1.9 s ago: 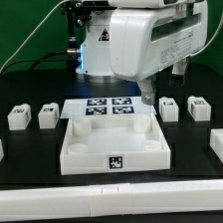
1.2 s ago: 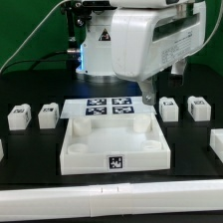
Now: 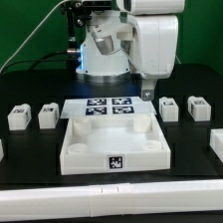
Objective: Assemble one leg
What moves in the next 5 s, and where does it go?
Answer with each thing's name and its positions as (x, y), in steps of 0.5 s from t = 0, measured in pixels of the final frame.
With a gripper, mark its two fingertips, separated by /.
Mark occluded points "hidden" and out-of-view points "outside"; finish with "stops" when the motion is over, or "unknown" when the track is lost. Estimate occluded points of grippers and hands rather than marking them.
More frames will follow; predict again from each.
white square tabletop: (114, 143) (114, 143) (114, 143) (118, 148) (118, 149) (152, 160) (173, 163) (176, 163) stops
gripper: (145, 99)/(135, 86) (118, 125)/(114, 110) (117, 132)/(115, 119) (116, 126)/(116, 125) (116, 126)/(116, 125) (144, 136)/(143, 135) (167, 139)/(166, 137) (167, 138)/(166, 136) (168, 147)/(163, 129) (168, 149)/(162, 128) (170, 124)/(168, 107)

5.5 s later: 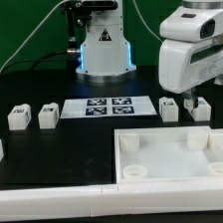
white table leg with tags: (199, 108) (199, 108) (199, 108) (199, 108) (199, 108) (199, 108) (199, 108) (201, 107) (200, 101) (200, 86) (198, 76)
gripper: (194, 107)/(215, 95) (192, 104)/outside (194, 98)/outside (191, 97)/outside (191, 99)/(221, 98) (189, 104)/(219, 103) (190, 106)/(216, 105) (197, 105)/(210, 105) (196, 105)/(210, 104) (195, 85)/(210, 82) (184, 63)/(201, 60)

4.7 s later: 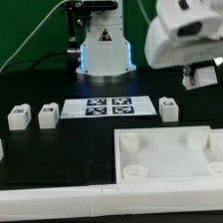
white table leg with tags: (200, 78) (196, 74) (205, 82) (213, 89) (219, 97) (216, 102) (217, 123) (220, 138) (221, 145) stops
gripper: (192, 73)/(208, 70) (185, 66)/(203, 63) (185, 67)/(202, 63) (207, 78)/outside (209, 82)/outside (204, 88)/outside (205, 112)/outside (210, 124)/outside (210, 131)/outside (212, 132)/outside (199, 134)/outside

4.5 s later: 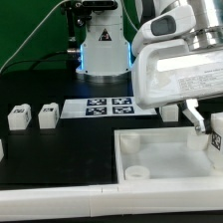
gripper: (212, 132)/outside (199, 134)/outside (199, 134)/outside (203, 119)/outside (204, 128)/outside (200, 139)/outside (212, 134)/outside (214, 134)/outside (219, 131)/outside (221, 129)/outside (209, 131)/outside

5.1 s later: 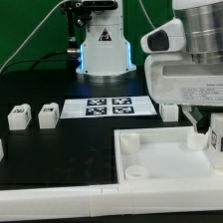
gripper: (207, 133)/outside (203, 139)/outside (215, 136)/outside (209, 136)/outside (215, 130)/(221, 138) (209, 128)/outside (202, 132)/outside (202, 139)/outside (215, 136)/outside (221, 136)/outside outside

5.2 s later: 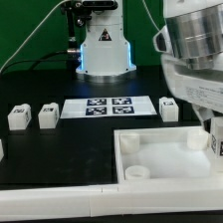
gripper: (219, 133)/outside (204, 136)/outside (197, 146)/outside (209, 143)/outside (209, 140)/(221, 147) (214, 138)/(218, 146) (213, 133)/outside (201, 140)/outside (211, 141)/outside (216, 140)/outside outside

